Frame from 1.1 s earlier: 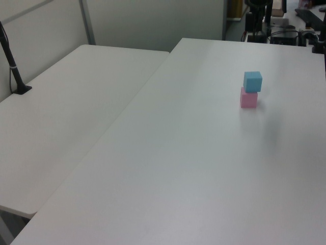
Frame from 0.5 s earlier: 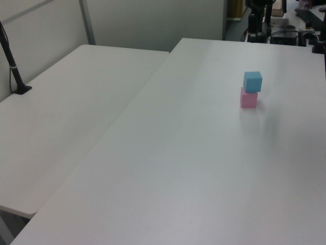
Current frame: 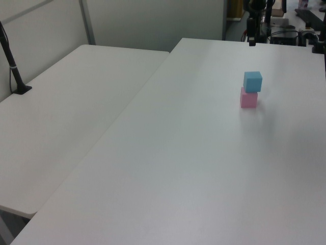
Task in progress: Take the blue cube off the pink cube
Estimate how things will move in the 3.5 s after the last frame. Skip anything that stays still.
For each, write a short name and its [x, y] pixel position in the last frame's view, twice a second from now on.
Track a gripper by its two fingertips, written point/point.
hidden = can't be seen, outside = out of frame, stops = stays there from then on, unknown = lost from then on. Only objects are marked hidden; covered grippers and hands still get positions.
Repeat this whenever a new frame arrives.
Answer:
blue cube: [253, 82] [253, 82] [253, 82] [247, 70] [235, 60] [221, 75] stops
gripper: [257, 35]/[253, 46] [252, 52]/[251, 63] [252, 73]/[254, 85] [249, 74]/[250, 81] [234, 58]/[232, 64] [221, 75]/[218, 82] [220, 61]/[214, 72] [243, 33]/[232, 42]

